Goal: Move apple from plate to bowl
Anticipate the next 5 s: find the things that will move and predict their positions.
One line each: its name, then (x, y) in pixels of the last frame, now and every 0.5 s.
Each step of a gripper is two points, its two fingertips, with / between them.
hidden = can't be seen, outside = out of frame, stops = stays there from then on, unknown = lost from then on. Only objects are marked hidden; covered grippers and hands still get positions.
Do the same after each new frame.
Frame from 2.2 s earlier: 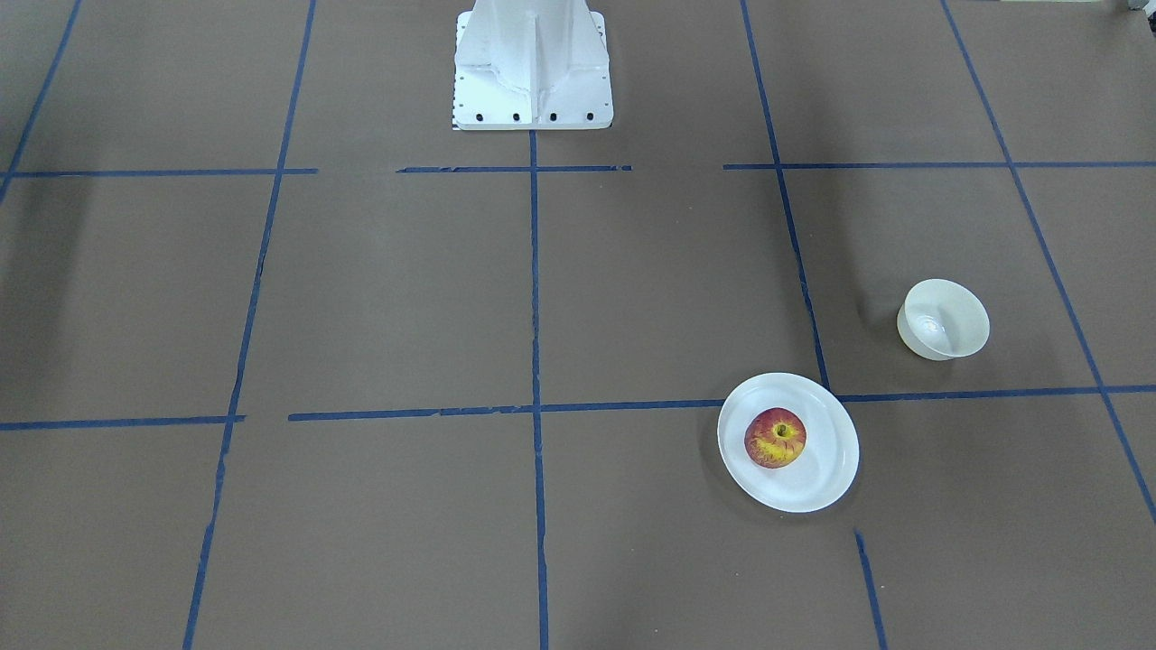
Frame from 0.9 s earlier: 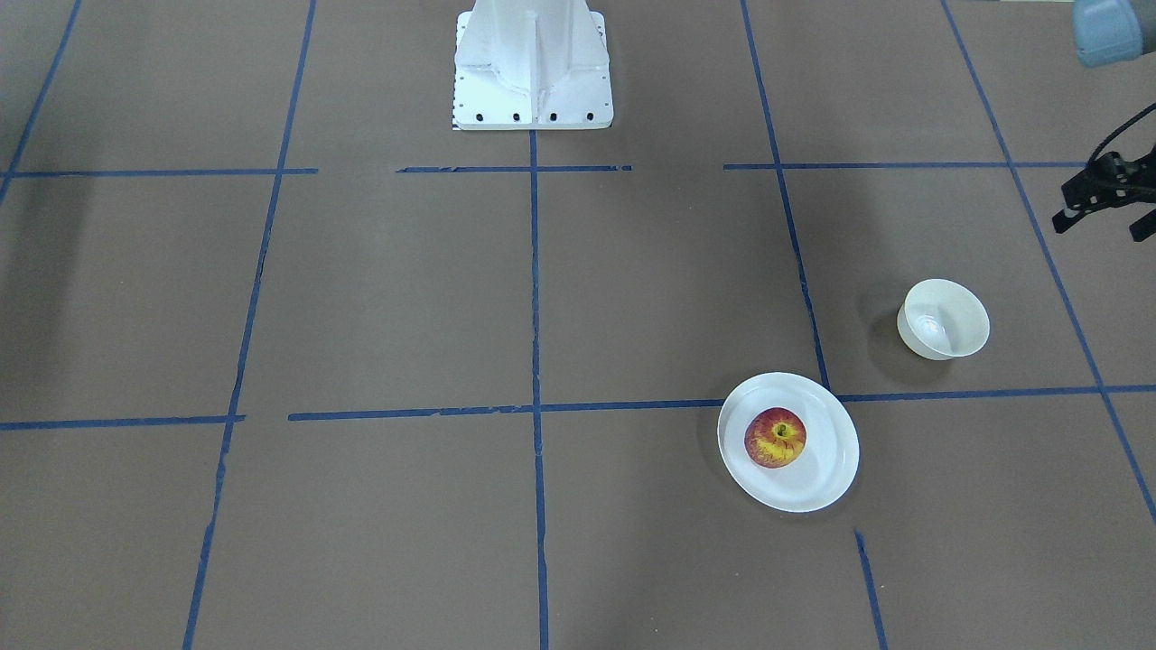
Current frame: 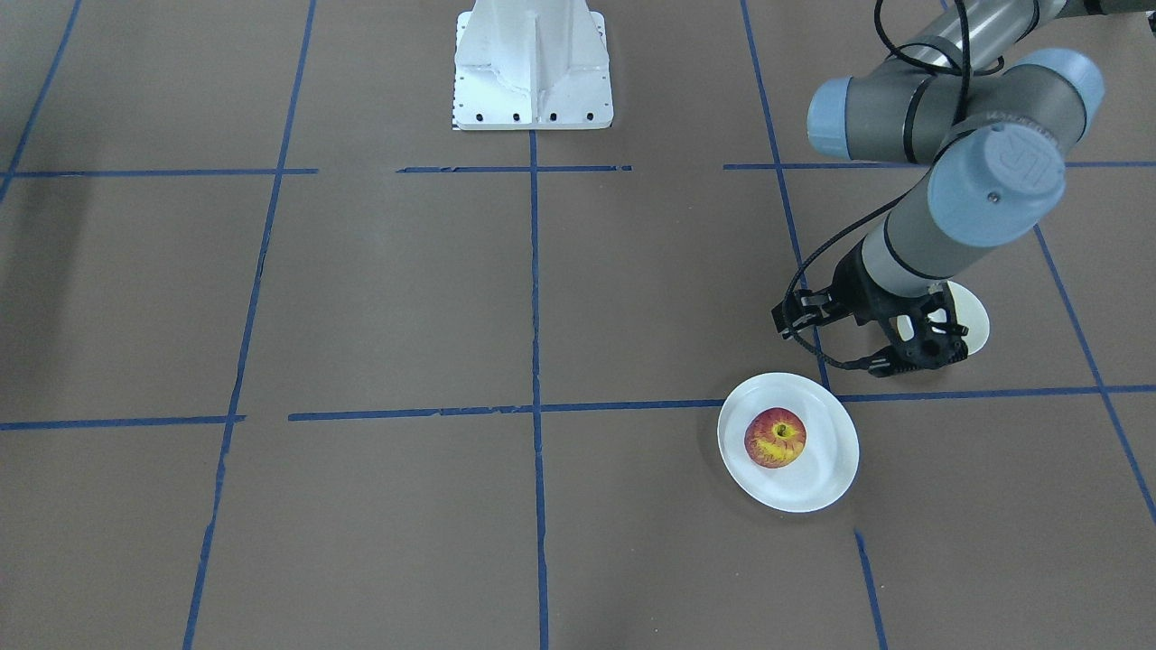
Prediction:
red and yellow apple: (775, 437) (775, 437) (780, 444) (786, 451) (786, 459) (782, 464) (783, 465) (784, 466) (796, 455) (820, 433) (848, 408)
robot's left gripper: (856, 318)/(788, 330) (806, 394)/(742, 410) (795, 417)/(734, 433) (802, 424)/(741, 440) (806, 425)/(745, 441) (811, 428)/(749, 444) (809, 435)/(749, 450) (810, 452)/(750, 468) (815, 471)/(757, 487) (810, 473)/(765, 486) (880, 410)/(830, 420)

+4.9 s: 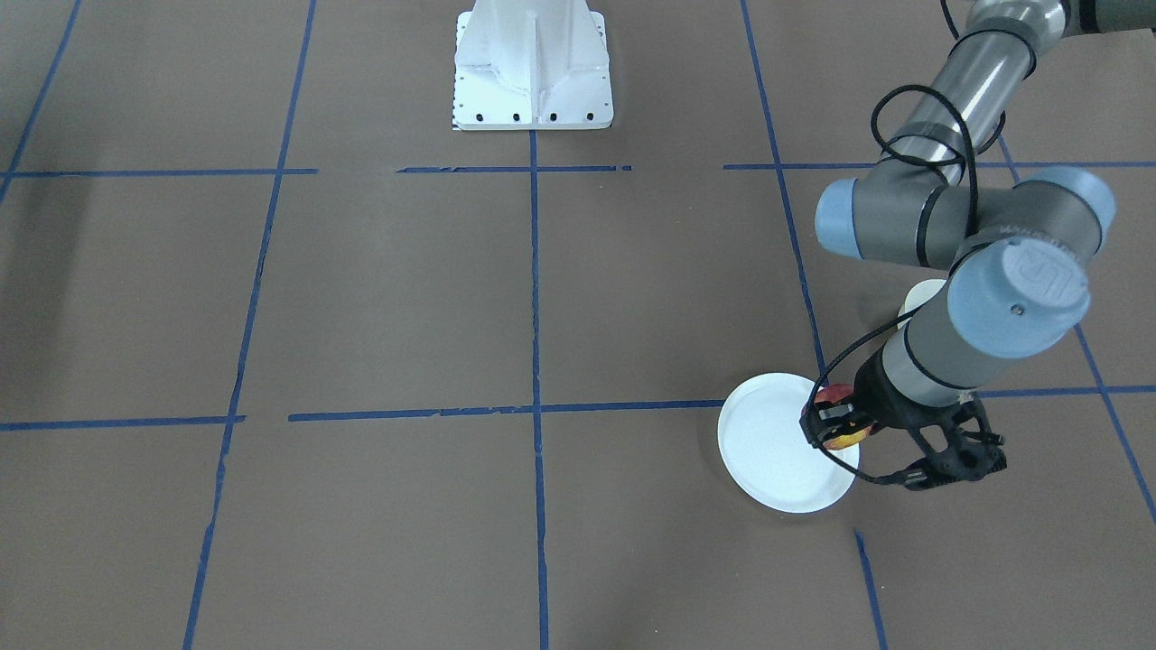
red and yellow apple: (840, 415) (886, 370) (931, 324) (956, 301) (947, 312) (939, 323) stops
robot's left gripper: (864, 431)/(814, 442) (965, 296)/(916, 301) (985, 299)/(942, 304) (979, 312)/(937, 318) (972, 323)/(930, 329) (981, 317)/(921, 319) (1058, 288)/(984, 275) outside/(1102, 225) outside outside outside

